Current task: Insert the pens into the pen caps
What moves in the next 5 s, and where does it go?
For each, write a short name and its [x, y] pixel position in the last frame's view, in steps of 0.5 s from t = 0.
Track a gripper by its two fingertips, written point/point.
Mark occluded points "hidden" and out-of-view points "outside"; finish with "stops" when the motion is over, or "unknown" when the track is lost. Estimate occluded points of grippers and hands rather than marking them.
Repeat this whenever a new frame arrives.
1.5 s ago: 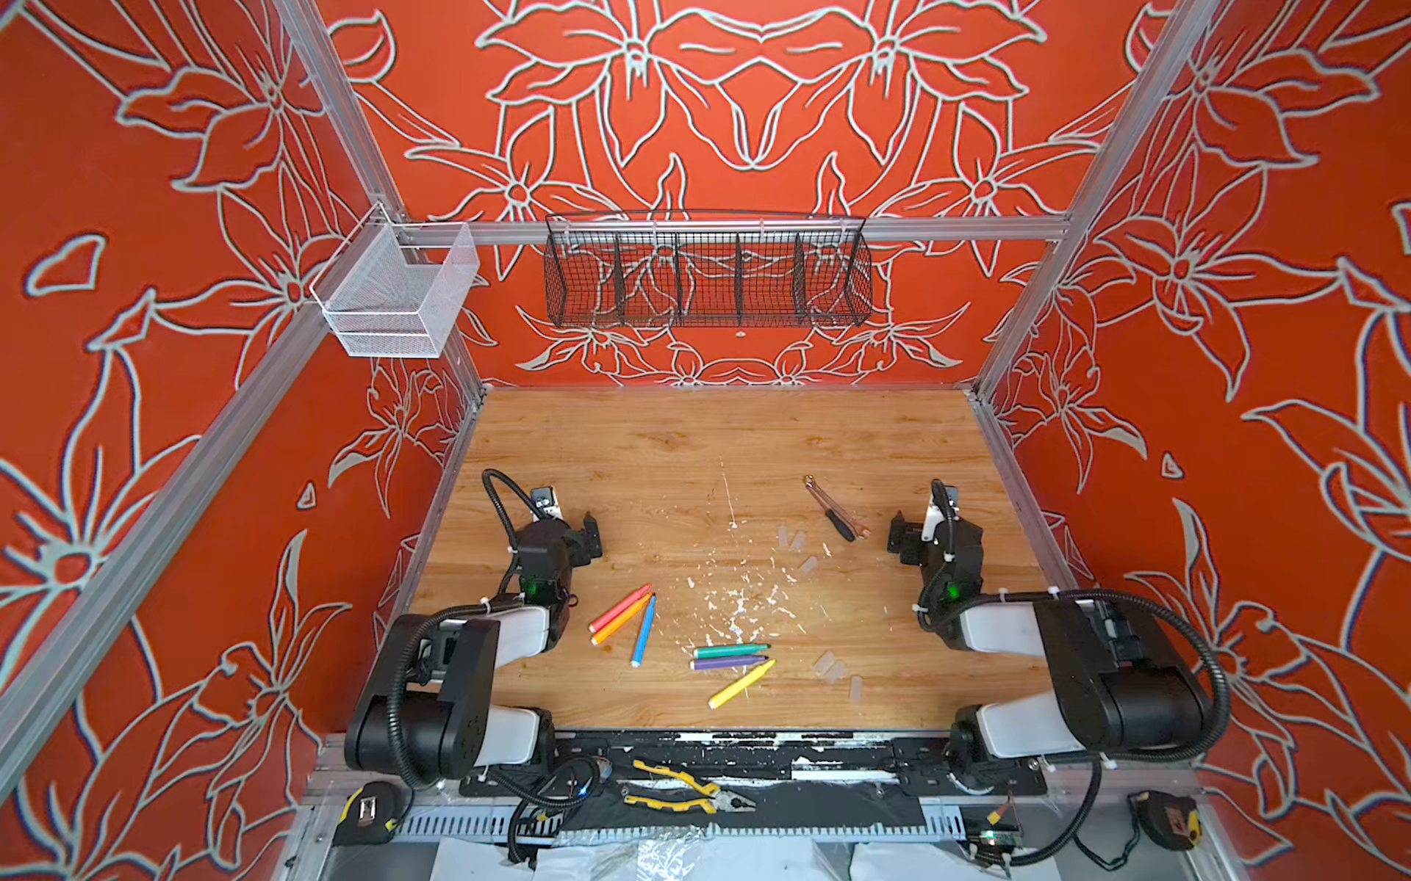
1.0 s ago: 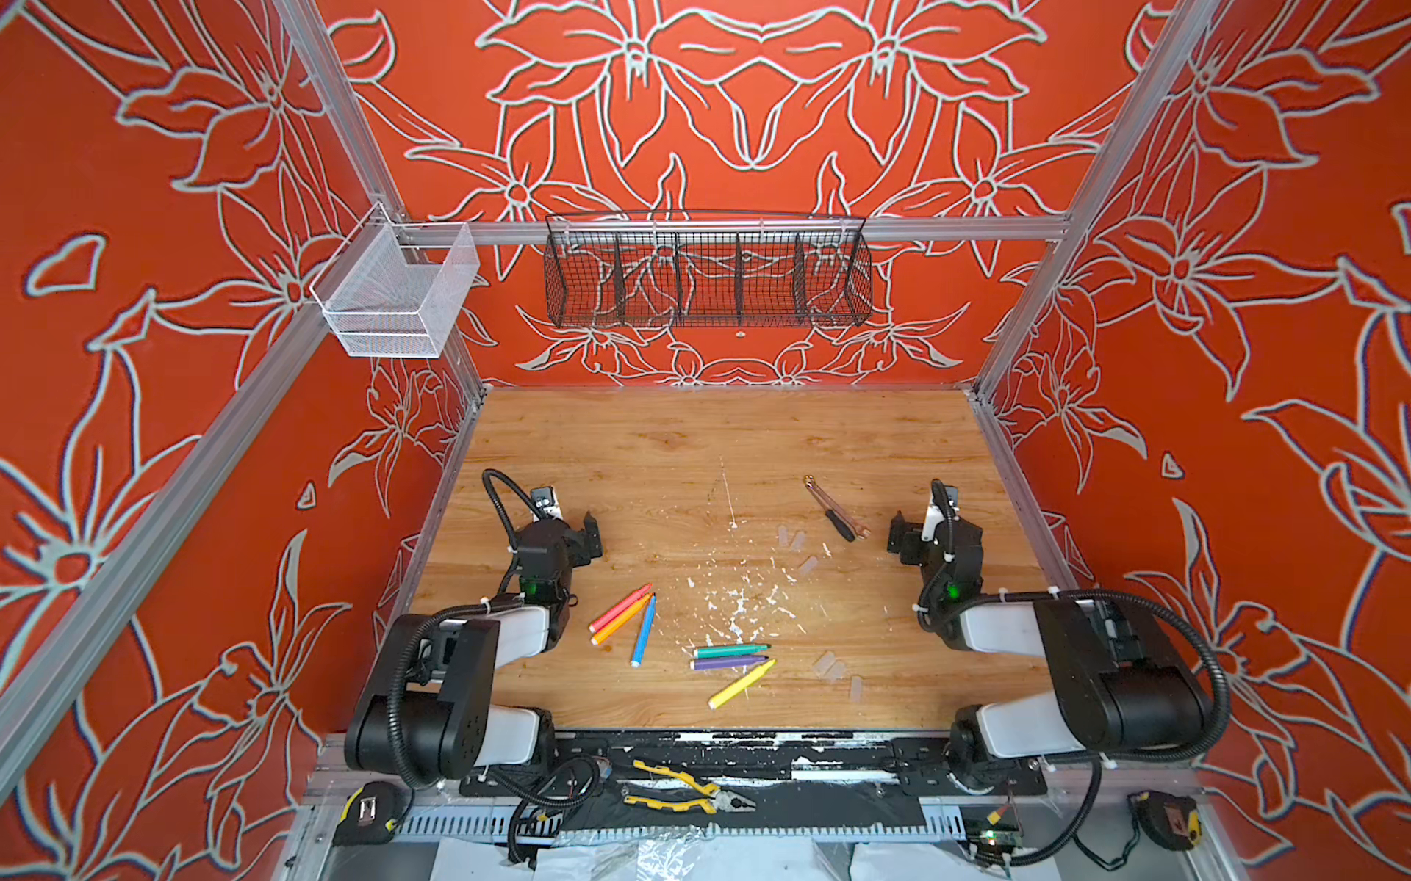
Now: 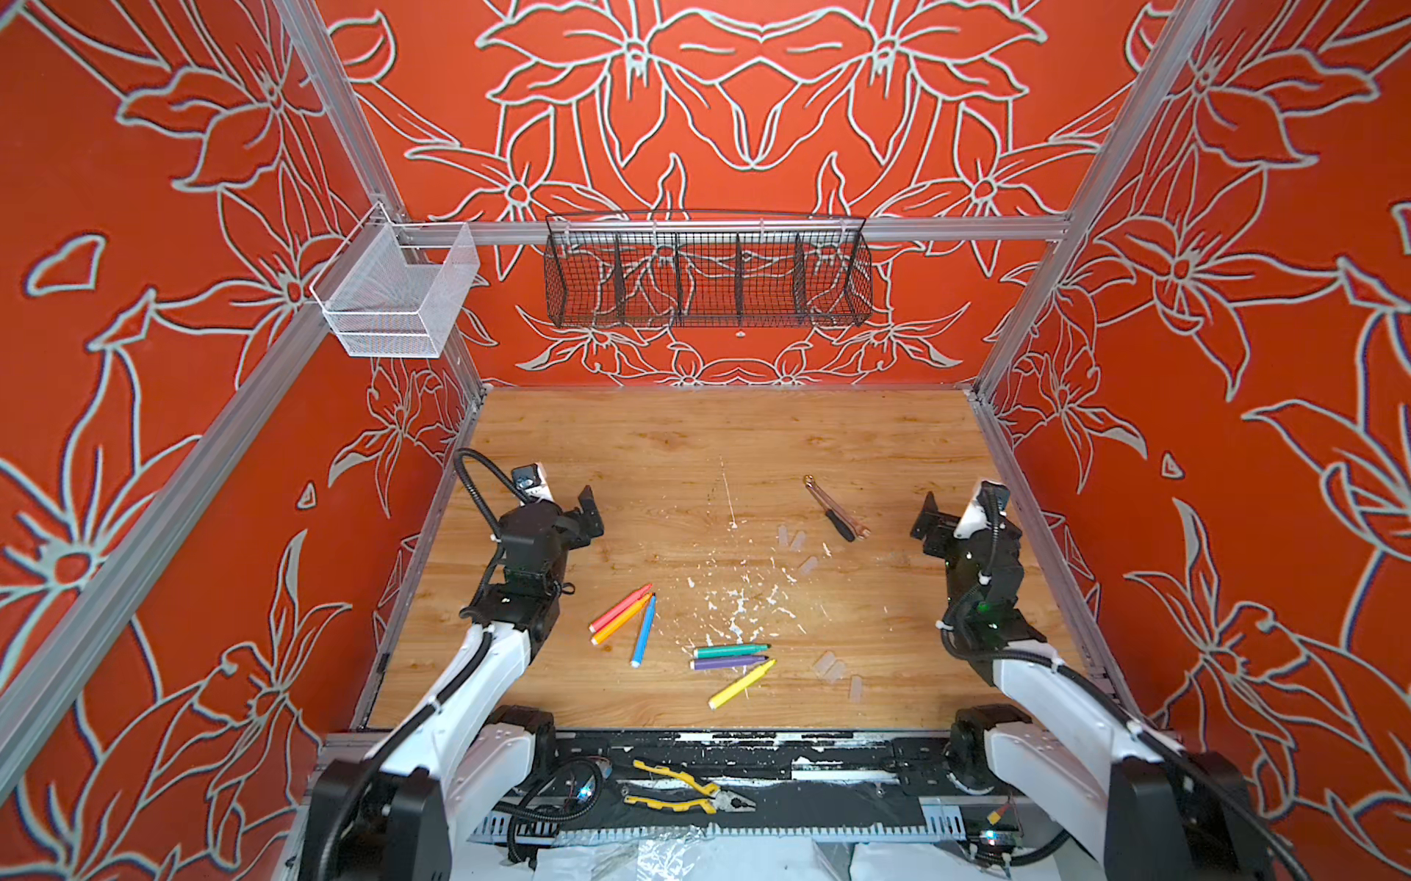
robot's left gripper: [534, 503]/[588, 490] [571, 539]/[615, 525] [597, 566]/[630, 540] [632, 575]/[673, 558] [681, 621]/[723, 636] [712, 662]/[744, 687] [714, 665]/[742, 686] [722, 688]/[742, 707] [722, 695]/[735, 706] [730, 696]/[736, 701] [730, 674]/[735, 678]
robot's right gripper: [933, 493]/[992, 508] [931, 501]/[982, 521] [922, 540]/[973, 566] [927, 537]/[977, 565] [924, 540]/[970, 565] [919, 542]/[965, 566] [914, 540]/[958, 562] [911, 540]/[956, 560] [900, 533]/[945, 550] stops

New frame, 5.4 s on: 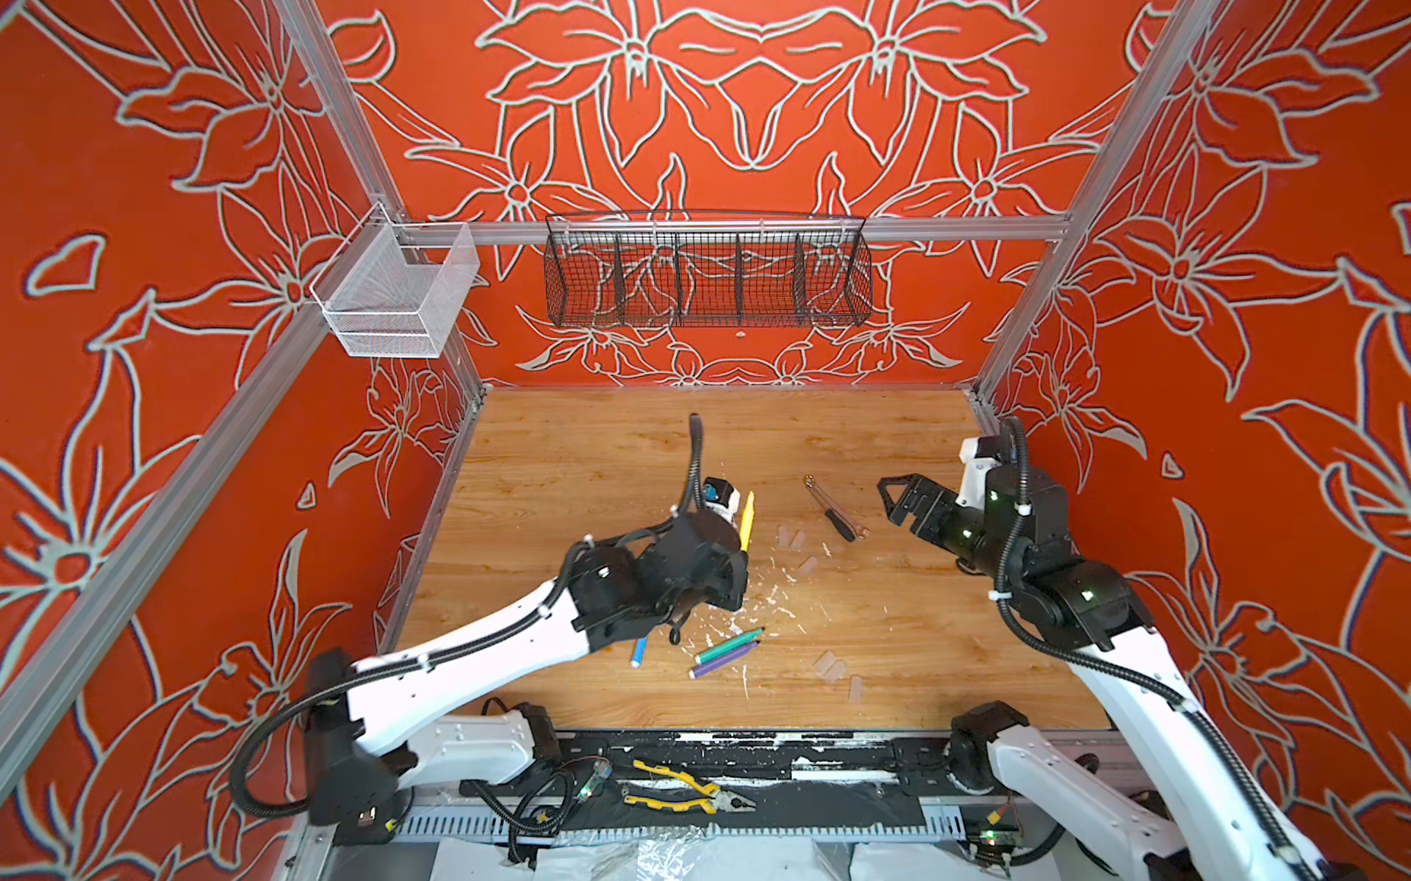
yellow pen: [745, 531] [764, 540] [777, 548] [785, 553] [785, 553] [785, 553] [785, 553] [785, 553] [740, 533] [723, 523] [720, 527]
robot's left gripper: [737, 559]/[743, 560] [750, 555]/[755, 558] [772, 568]/[776, 571] [774, 570]/[778, 574] [774, 571]/[778, 575] [773, 569]/[780, 574] [773, 562]/[786, 573] [784, 570]/[788, 574] [737, 542]/[743, 545] [720, 535]/[726, 537] [719, 543]/[724, 546]
robot's right gripper: [878, 481]/[924, 504] [836, 510]/[867, 525] [786, 528]/[806, 531] [783, 534]/[799, 538] [779, 539]/[785, 540] [776, 540]/[781, 541] [774, 544]/[778, 546] [777, 545]/[783, 547] [793, 525]/[826, 530] [820, 582]/[857, 585] [837, 660]/[867, 659]

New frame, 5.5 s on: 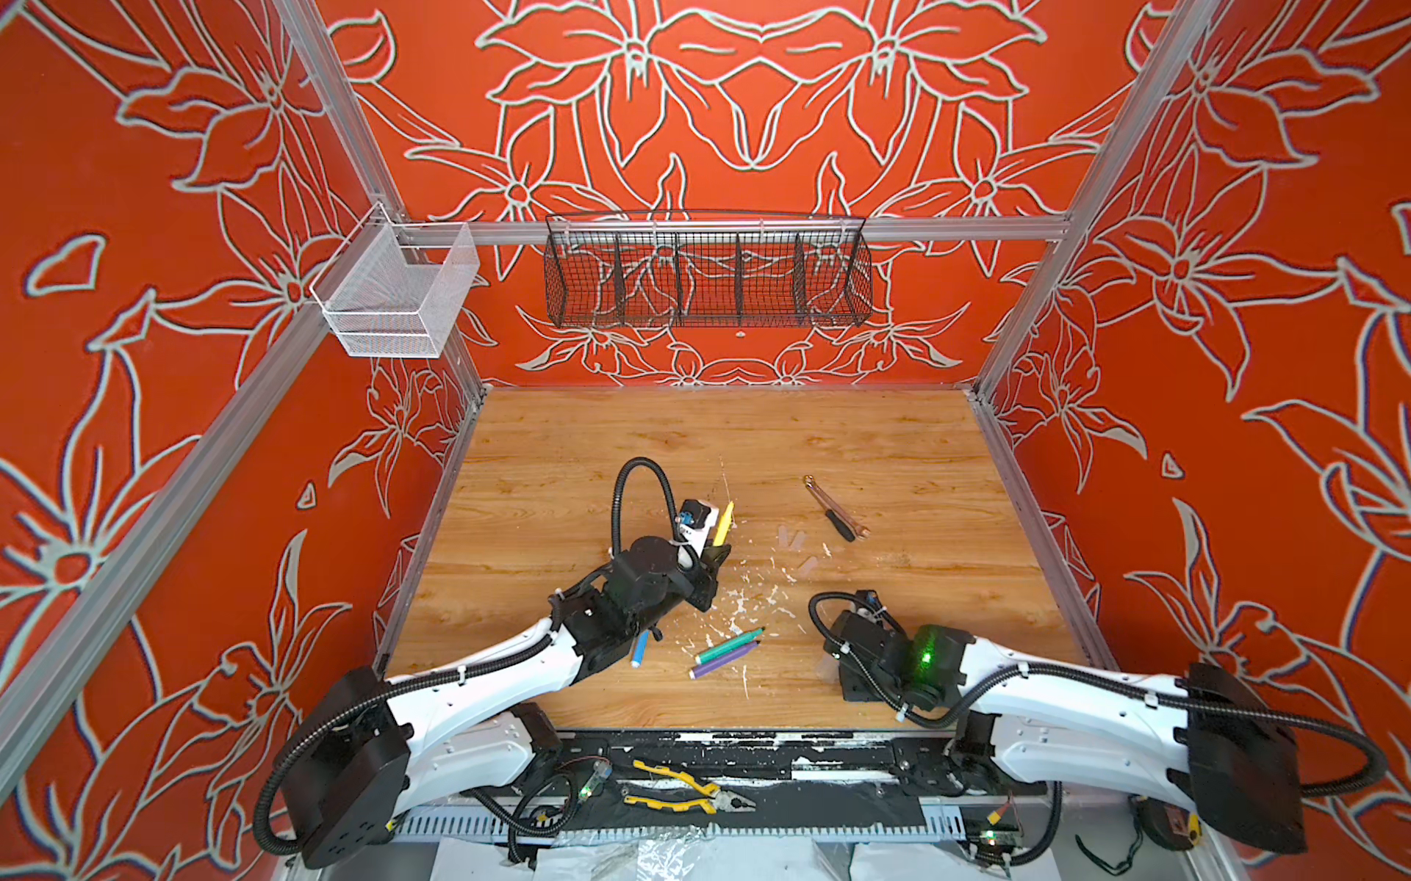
clear pen cap: hidden hidden hidden hidden hidden hidden [811, 500] [794, 511] [774, 504] [764, 501] [763, 496]
robot's left gripper: [721, 544]/[726, 547] [720, 543]/[726, 547] [720, 543]/[726, 546] [720, 543]/[726, 546] [724, 547]/[730, 550] [730, 552]/[735, 556] [740, 562]/[746, 566] stops
robot's right gripper: [838, 680]/[864, 680] [837, 686]/[862, 687] [847, 690]/[857, 691] [847, 689]/[854, 689] [858, 627]/[865, 628] [839, 493]/[846, 495] [814, 492]/[820, 494] [797, 502]/[802, 503] [774, 496]/[778, 497] [756, 497]/[759, 498] [762, 488]/[765, 488]

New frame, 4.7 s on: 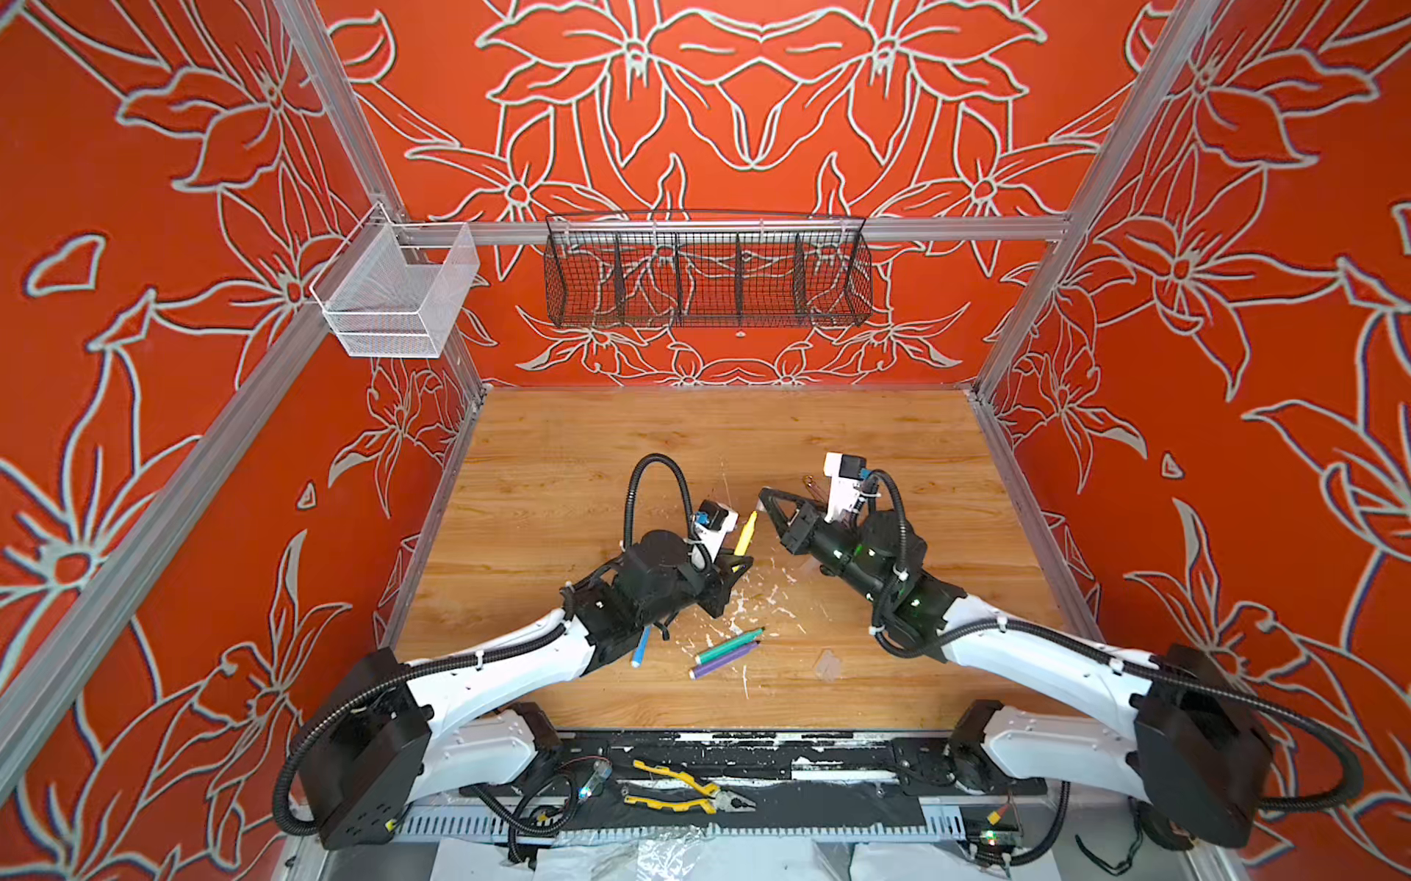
clear pen cap: [761, 500] [759, 497] [755, 501] [756, 506] [746, 516] [740, 529] [748, 524] stops
robot's right gripper: [760, 492]/[763, 492] [755, 494]/[758, 494] [752, 497]/[756, 497] [754, 502]/[757, 502] [740, 509]/[743, 509] [736, 525]/[739, 524] [739, 532]/[745, 531] [756, 535]/[770, 533] [746, 499]/[765, 500] [732, 487]/[747, 488] [735, 492]/[740, 493]

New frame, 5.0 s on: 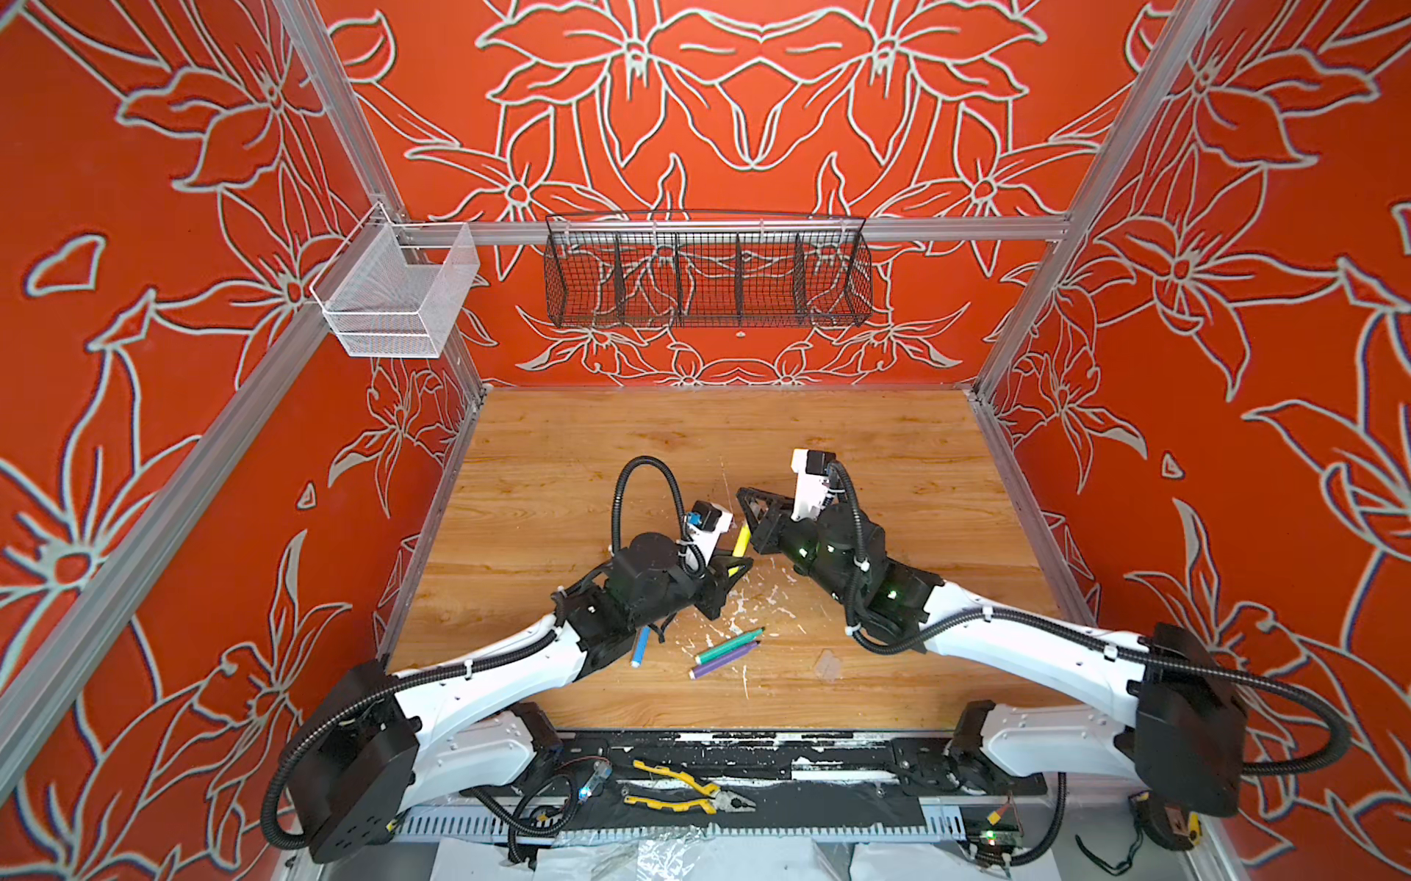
yellow pen: [739, 544] [752, 533] [756, 523] [687, 477] [650, 491] hidden hidden hidden [617, 535] hidden [617, 535]
clear pen cap: [750, 515] [763, 504] [766, 494] [685, 447] [648, 471] hidden hidden hidden hidden hidden [609, 511]
robot's left gripper: [744, 556]/[748, 560] [754, 541]/[759, 545] [763, 533]/[767, 537] [692, 493]/[698, 495] [649, 517]/[655, 516] [623, 521]/[630, 520] [610, 542]/[616, 540] [609, 542]/[630, 537] [588, 513]/[622, 503] [632, 594]/[666, 592] [636, 653]/[668, 655]
robot's right gripper: [735, 492]/[740, 493] [751, 479]/[756, 480] [761, 477]/[766, 478] [754, 531]/[791, 531] [813, 494]/[861, 502] [862, 507]/[913, 513] [826, 518]/[875, 520] stops

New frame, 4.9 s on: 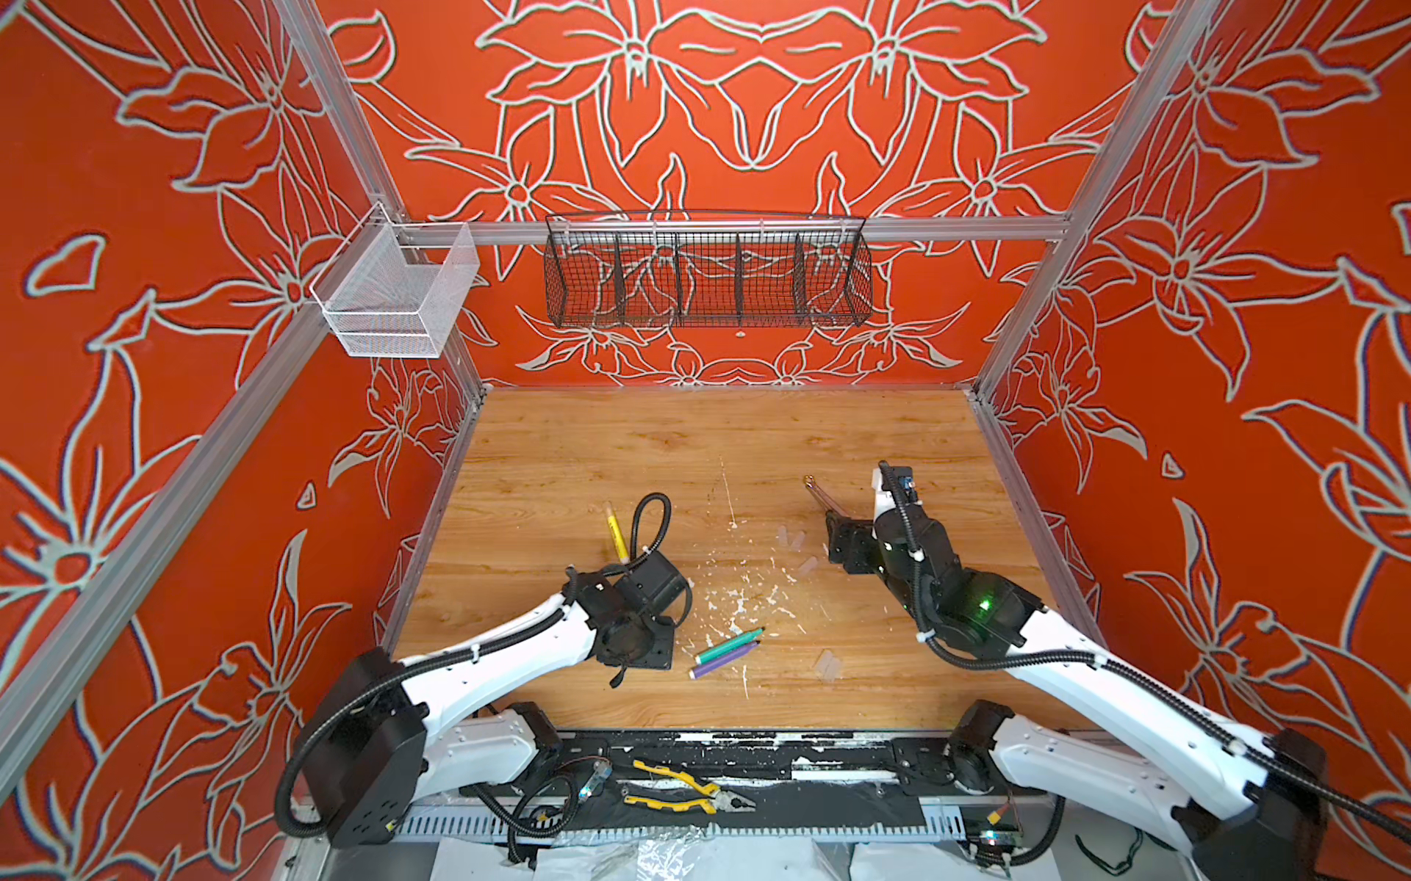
blue pen: hidden hidden hidden hidden hidden [736, 465] [747, 498] [760, 508] [781, 525] [801, 542] [802, 544]
robot's left gripper: [636, 651]/[667, 653] [634, 653]/[662, 655] [649, 645]/[664, 645] [654, 643]/[661, 644] [661, 613]/[668, 613] [729, 504]/[735, 505] [735, 523]/[740, 525] [753, 528]/[758, 530] [775, 542]/[780, 545] [792, 561]/[796, 565] [794, 561]/[799, 564]
robot's right gripper: [829, 515]/[877, 516] [830, 514]/[878, 516] [829, 514]/[878, 516] [830, 514]/[878, 516] [827, 513]/[876, 516] [819, 514]/[863, 528] [798, 518]/[835, 526] [779, 528]/[812, 533] [780, 529]/[805, 532] [791, 518]/[812, 520] [798, 519]/[806, 520]

